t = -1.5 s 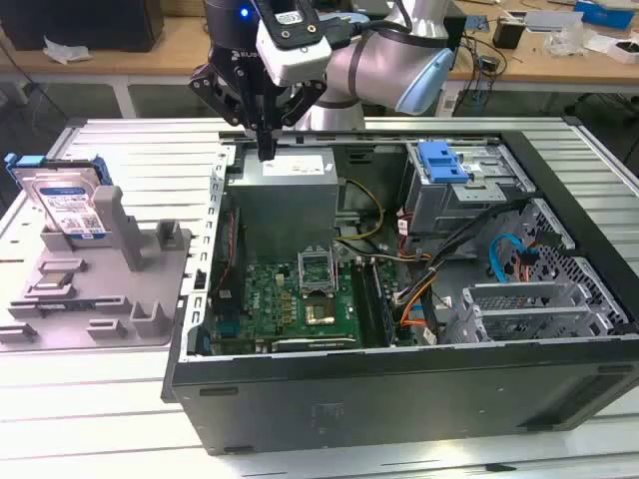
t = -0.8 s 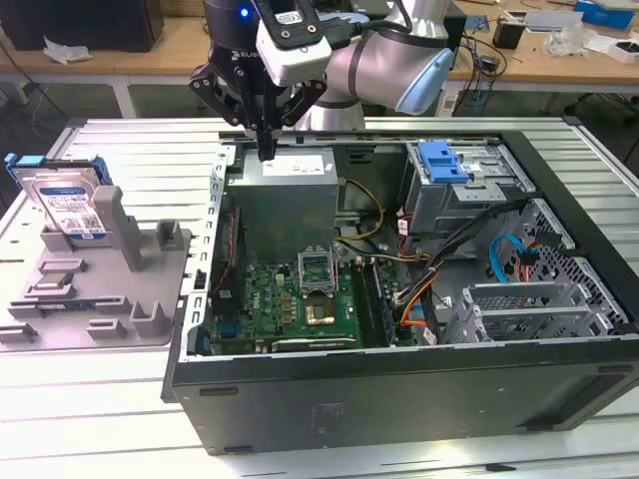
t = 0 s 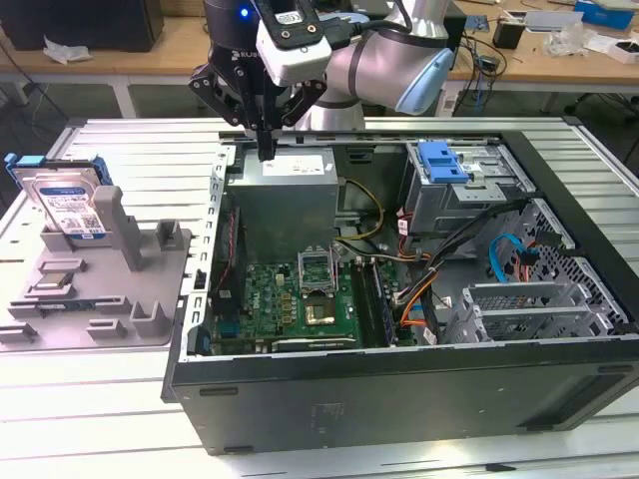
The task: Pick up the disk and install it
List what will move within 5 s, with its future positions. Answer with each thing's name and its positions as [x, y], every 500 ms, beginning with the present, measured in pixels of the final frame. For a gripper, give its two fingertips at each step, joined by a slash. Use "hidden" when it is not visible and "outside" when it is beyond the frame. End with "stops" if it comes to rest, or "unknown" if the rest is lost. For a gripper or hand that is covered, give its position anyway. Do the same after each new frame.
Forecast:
gripper: [268, 159]/[267, 159] [257, 157]/[256, 157] [245, 154]/[244, 154] [227, 150]/[227, 150] [214, 148]/[214, 148] [201, 145]/[201, 145] [188, 143]/[188, 143] [174, 141]/[173, 141] [162, 139]/[161, 139] [151, 137]/[151, 137] [139, 135]/[138, 135]

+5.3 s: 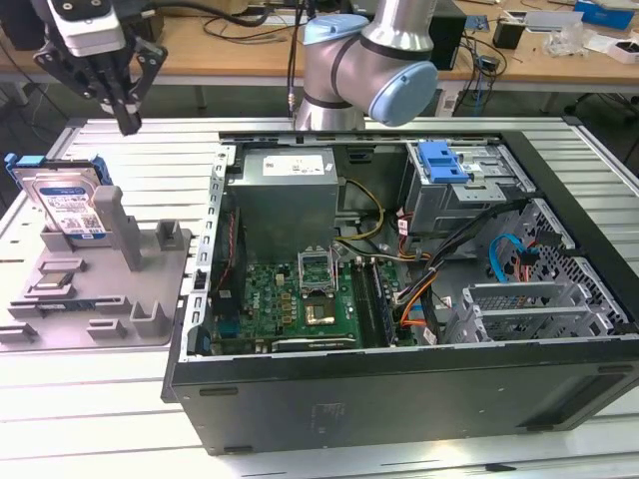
gripper: [131, 135]/[131, 135] [118, 133]/[117, 133] [101, 132]/[100, 132] [86, 131]/[85, 131] [69, 130]/[69, 130] [54, 129]/[53, 129] [38, 127]/[37, 127] [29, 125]/[28, 125] stops

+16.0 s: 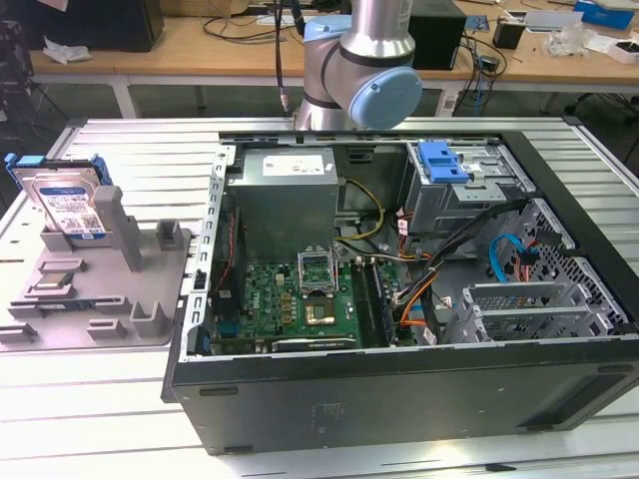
gripper: [30, 127]/[16, 143] [31, 128]/[17, 145] [34, 132]/[19, 148] [34, 134]/[19, 150] [34, 137]/[20, 154] [36, 140]/[21, 157] [36, 141]/[21, 158] [37, 142]/[22, 159] [38, 144]/[23, 161] [38, 147]/[23, 164] [38, 149]/[24, 166]

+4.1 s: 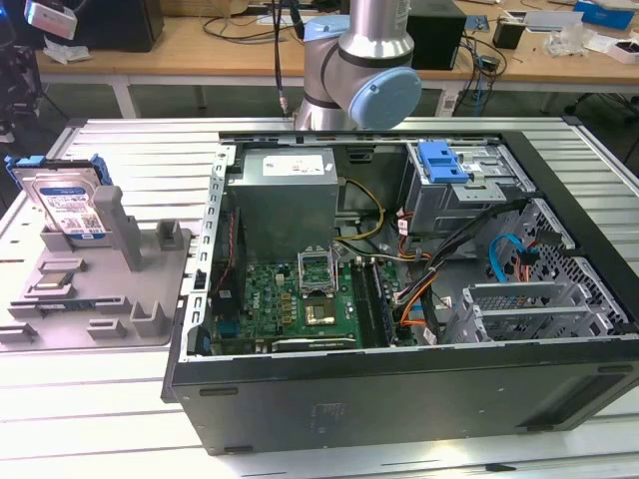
gripper: [38, 145]/[23, 161] [38, 147]/[23, 164] [39, 150]/[24, 167] [40, 152]/[26, 169] [41, 154]/[27, 171] [43, 157]/[29, 174] [44, 158]/[30, 176] [45, 160]/[31, 177] [47, 163]/[33, 181] stops

